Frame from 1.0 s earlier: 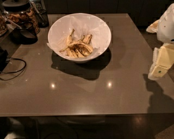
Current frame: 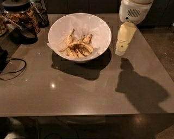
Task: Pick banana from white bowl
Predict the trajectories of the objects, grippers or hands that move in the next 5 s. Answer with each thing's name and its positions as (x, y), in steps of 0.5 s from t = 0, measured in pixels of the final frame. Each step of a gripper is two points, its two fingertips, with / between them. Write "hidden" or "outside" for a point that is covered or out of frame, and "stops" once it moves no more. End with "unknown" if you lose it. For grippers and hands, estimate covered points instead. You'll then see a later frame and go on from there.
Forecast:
robot gripper with cream fingers: (119, 54)/(124, 17) (115, 52)/(120, 15) (105, 48)/(109, 13) (96, 45)/(100, 12) (91, 43)/(95, 12) (88, 43)/(92, 14) (87, 43)/(90, 15) (85, 44)/(88, 17) (84, 46)/(87, 19) (84, 48)/(88, 22) (85, 50)/(88, 23)

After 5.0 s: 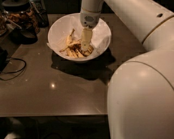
spotted ripe banana: (79, 46) (79, 46) (79, 46) (79, 46) (79, 46) (79, 46) (79, 45) (79, 45) (81, 46) (82, 47) (85, 49)
robot gripper with cream fingers: (85, 50)/(88, 23) (83, 51)/(86, 25) (82, 53)/(85, 27) (81, 54)/(84, 29) (81, 52)/(83, 35) (81, 50)/(82, 42) (82, 49)/(83, 42) (83, 49)/(84, 42) (84, 49)/(85, 41) (84, 50)/(85, 42) (87, 53)/(88, 44)

